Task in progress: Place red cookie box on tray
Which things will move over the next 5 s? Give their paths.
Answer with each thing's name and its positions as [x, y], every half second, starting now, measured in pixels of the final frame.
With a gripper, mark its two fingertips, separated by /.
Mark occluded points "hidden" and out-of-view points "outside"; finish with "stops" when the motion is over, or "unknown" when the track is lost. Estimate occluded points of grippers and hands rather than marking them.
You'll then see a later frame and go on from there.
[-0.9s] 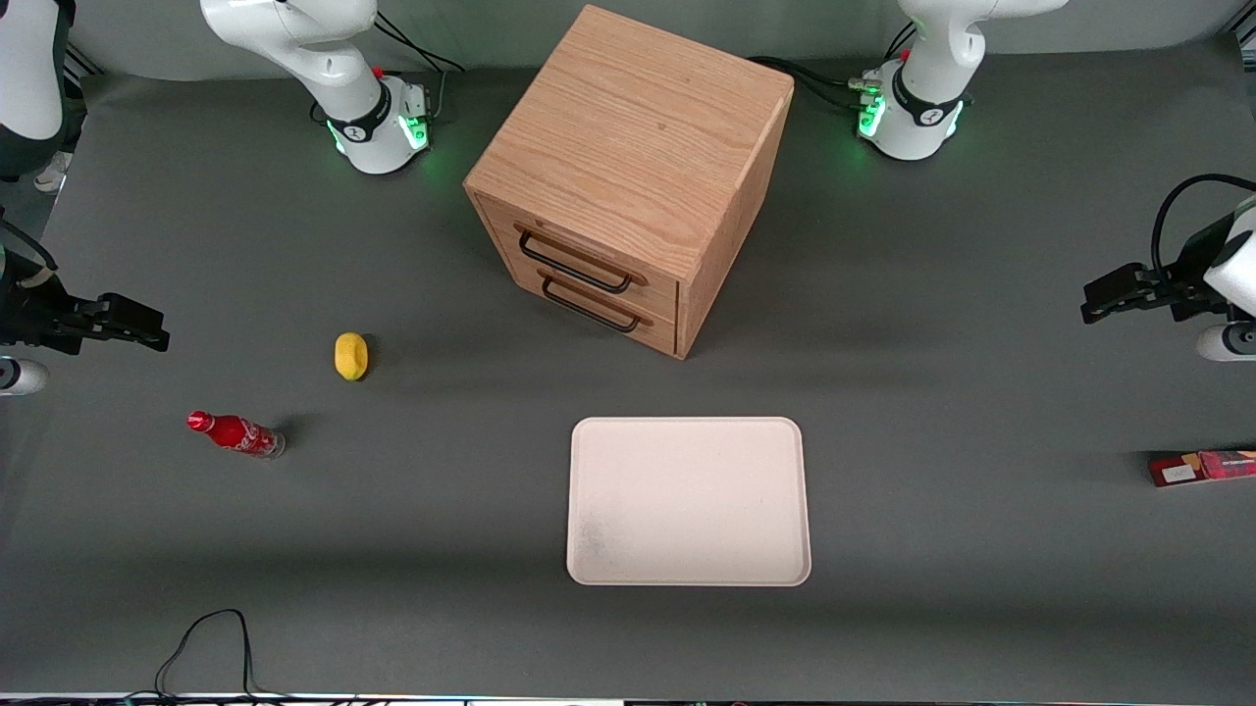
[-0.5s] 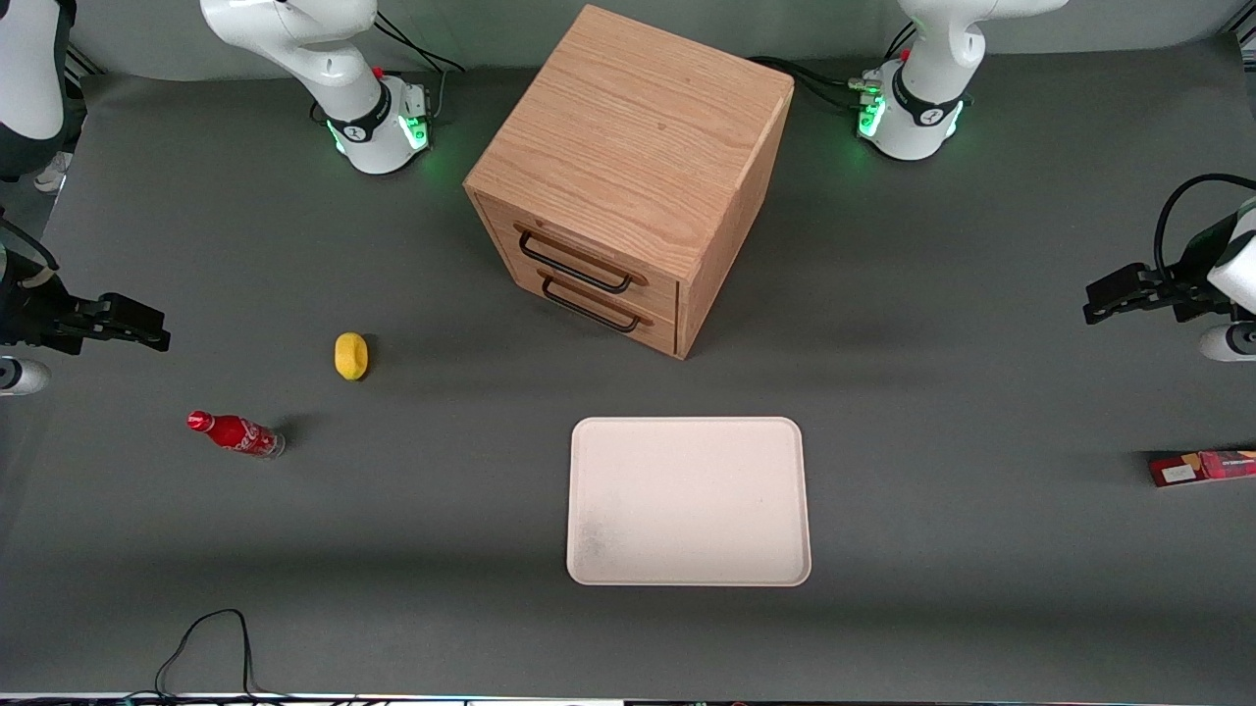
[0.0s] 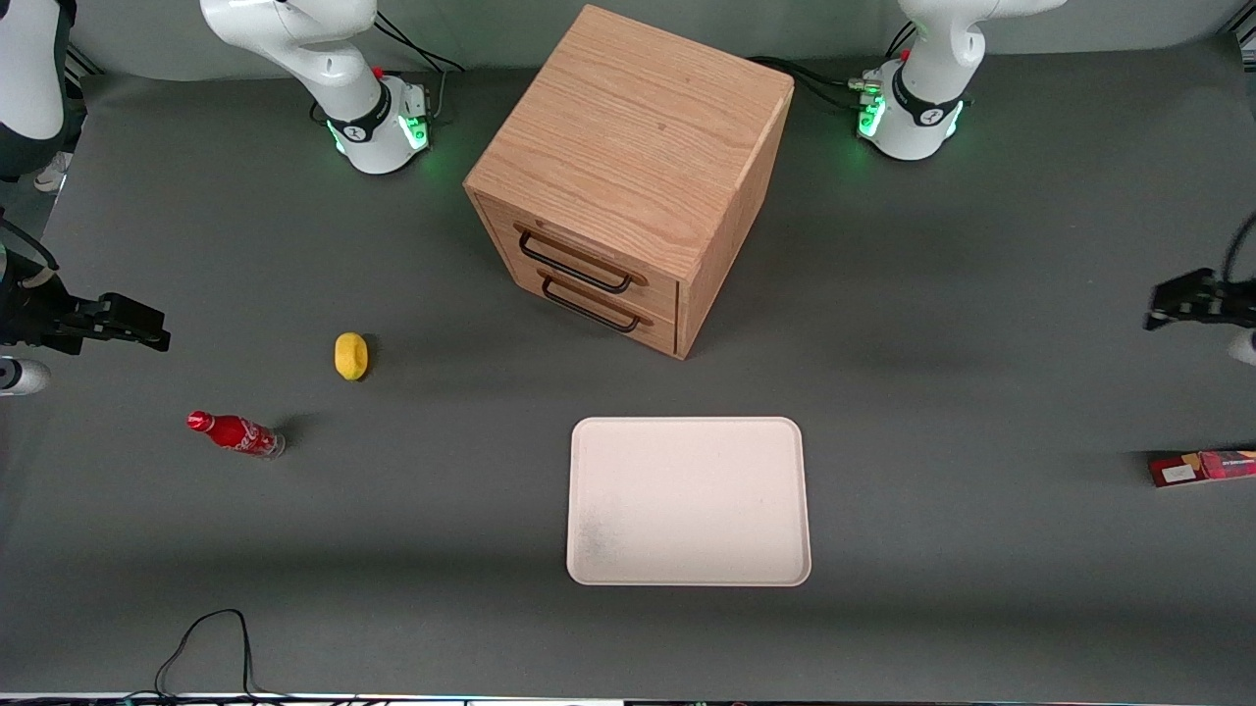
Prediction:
red cookie box: [1215, 467] [1215, 467] [1215, 467] [1215, 467] [1215, 467] [1215, 467] [1215, 467] [1218, 470] [1216, 466] [1169, 453] [1045, 451]
right gripper: [1146, 324]/[1156, 290] outside outside outside outside outside outside [1241, 483]/[1232, 445] [1234, 466]/[1223, 449] [1178, 453]/[1163, 441] [1047, 452]/[1028, 447]

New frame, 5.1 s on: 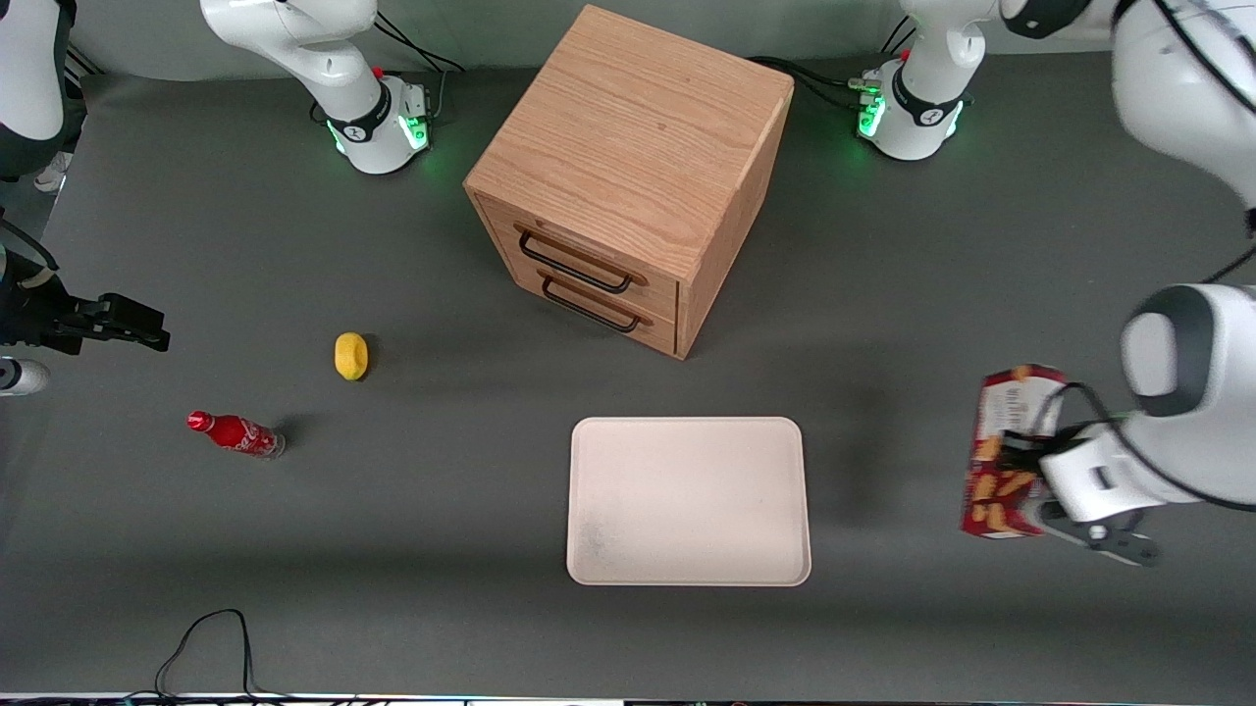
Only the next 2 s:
red cookie box: [1013, 451] [851, 474] [785, 494] stops
right gripper: [1015, 453]/[995, 449] [856, 474]/[830, 474] [794, 490]/[765, 494] [795, 489]/[760, 491] [807, 482]/[754, 486]

